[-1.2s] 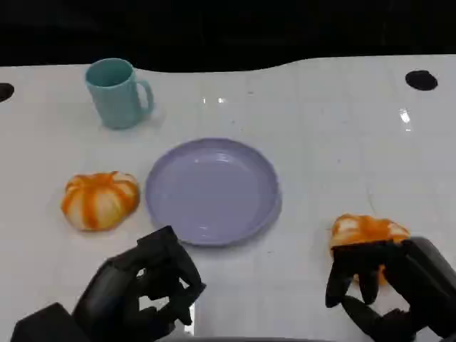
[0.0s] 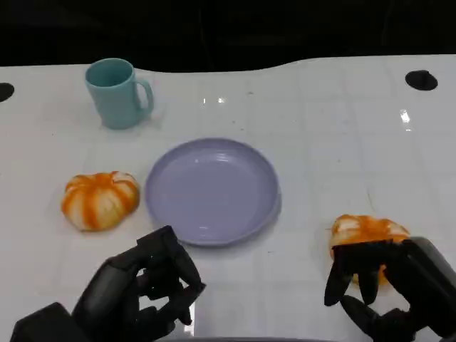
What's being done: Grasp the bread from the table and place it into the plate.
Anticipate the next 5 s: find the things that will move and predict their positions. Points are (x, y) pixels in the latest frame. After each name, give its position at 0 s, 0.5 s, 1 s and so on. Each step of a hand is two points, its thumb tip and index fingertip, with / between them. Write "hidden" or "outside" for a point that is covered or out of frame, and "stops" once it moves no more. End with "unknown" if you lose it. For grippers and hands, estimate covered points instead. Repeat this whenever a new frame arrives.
orange striped bread roll: (370, 249) (370, 249) (370, 249) (370, 249) (370, 249) (370, 249) (366, 248) (359, 240) (351, 218) (345, 186) (331, 156)
left robot hand: (203, 286)/(197, 284) (204, 285)/(198, 284) (204, 285)/(199, 284) (207, 284)/(201, 283) (211, 283)/(205, 281) (215, 284)/(209, 281) (215, 283)/(209, 280) (216, 285)/(210, 284) (216, 286)/(210, 285) (217, 285)/(211, 283) (219, 283)/(213, 281)
right robot hand: (343, 299)/(329, 303) (360, 302)/(328, 265) (377, 305)/(327, 226) (391, 305)/(334, 217) (399, 299)/(343, 224) (385, 281)/(340, 214) (363, 267)/(336, 220) (349, 251)/(331, 212) (342, 234)/(327, 196) (334, 210)/(324, 174) (320, 185)/(315, 149)

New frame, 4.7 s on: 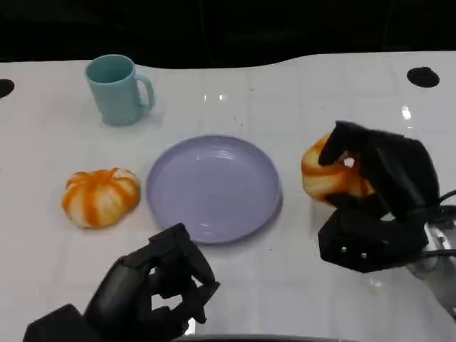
orange striped bread roll: (341, 170) (324, 147) (274, 156) (227, 183) (208, 207) stops
left robot hand: (217, 284)/(212, 281) (220, 283)/(214, 281) (221, 284)/(215, 282) (222, 284)/(216, 282) (221, 285)/(215, 283) (220, 285)/(215, 282) (219, 281)/(213, 279) (217, 275)/(212, 274) (213, 276)/(208, 274) (209, 277)/(203, 275) (207, 277)/(201, 276)
right robot hand: (329, 197)/(323, 162) (313, 176)/(309, 141) (266, 184)/(258, 149) (233, 190)/(216, 147) (236, 198)/(212, 141) (259, 225)/(234, 157) (289, 250)/(267, 195) (318, 266)/(303, 239) (330, 279)/(314, 261) (342, 292)/(324, 283) (348, 299)/(331, 296)

